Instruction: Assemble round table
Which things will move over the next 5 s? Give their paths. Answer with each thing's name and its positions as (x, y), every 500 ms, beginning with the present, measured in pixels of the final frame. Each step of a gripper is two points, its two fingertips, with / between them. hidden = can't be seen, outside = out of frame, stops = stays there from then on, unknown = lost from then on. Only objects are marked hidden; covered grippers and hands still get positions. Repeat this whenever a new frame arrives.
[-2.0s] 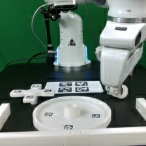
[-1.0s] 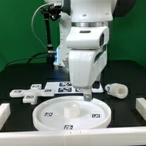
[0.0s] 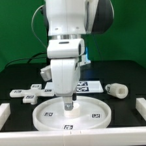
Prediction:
white round tabletop: (72, 115) (72, 115) (72, 115) (78, 115) (87, 115) (96, 115) (101, 115) (102, 115) (103, 115) stops
gripper: (70, 110)/(73, 102) (72, 113)/(75, 104) (70, 115)/(73, 106) (70, 114)/(72, 108) (72, 113)/(75, 108) (92, 113)/(93, 108) (102, 113)/(104, 108) (100, 114)/(104, 106) (101, 94)/(111, 88) (110, 89)/(121, 84) (107, 87)/(127, 83)

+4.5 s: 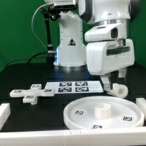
white cylindrical table leg: (117, 90) (117, 90) (117, 90) (117, 90) (117, 90) (117, 90) (117, 90) (117, 90) (116, 87) (114, 82) (113, 77)
gripper: (110, 89)/(121, 84) (107, 87)/(127, 83) (113, 88)/(133, 84) (111, 85)/(131, 82) (110, 82)/(130, 80) (108, 86)/(128, 85) (109, 92)/(129, 90) (112, 95)/(124, 94) (112, 93)/(124, 92) (108, 77)/(121, 73) (109, 83)/(122, 79)

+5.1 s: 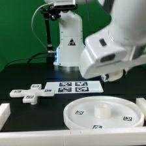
white cylindrical table leg: (112, 75) (111, 75) (110, 70) (107, 77) (105, 82) (103, 86) (104, 87) (104, 89) (103, 92) stops
gripper: (108, 78)/(121, 74) (106, 77)/(120, 74) (104, 70)/(119, 68) (100, 72)/(116, 71) (98, 75)/(114, 73) (96, 81)/(112, 79) (97, 81)/(113, 80) (98, 84)/(114, 83) (97, 87)/(112, 86) (93, 87)/(115, 85) (91, 80)/(117, 78)

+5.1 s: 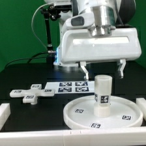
gripper: (91, 78)/(116, 76) (92, 80)/(117, 77) (90, 84)/(115, 79) (91, 85)/(114, 80) (95, 84)/(110, 81) (94, 84)/(110, 82) (99, 82)/(113, 83) (101, 82)/(110, 84) (104, 82)/(106, 85) (105, 80)/(112, 85) (100, 81)/(117, 83)

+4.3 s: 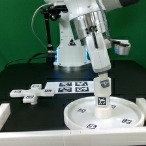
gripper: (104, 82)/(106, 86) (103, 80)/(115, 84) (94, 82)/(117, 81) (91, 84)/(117, 80) (91, 86)/(117, 80) (93, 88)/(114, 81) (99, 88)/(110, 81) (103, 89)/(104, 81) (108, 90)/(99, 83) (107, 91)/(98, 83) (105, 89)/(99, 84)

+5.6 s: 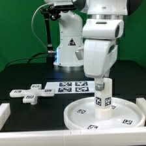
gripper: (101, 89)/(104, 84) (98, 89)/(107, 85) (95, 88)/(111, 86) (95, 87)/(112, 87) (97, 86)/(112, 88) (100, 86)/(111, 89) (103, 85)/(110, 89) (101, 84)/(114, 89) (97, 86)/(119, 88) (92, 88)/(118, 85) (91, 90)/(116, 84)

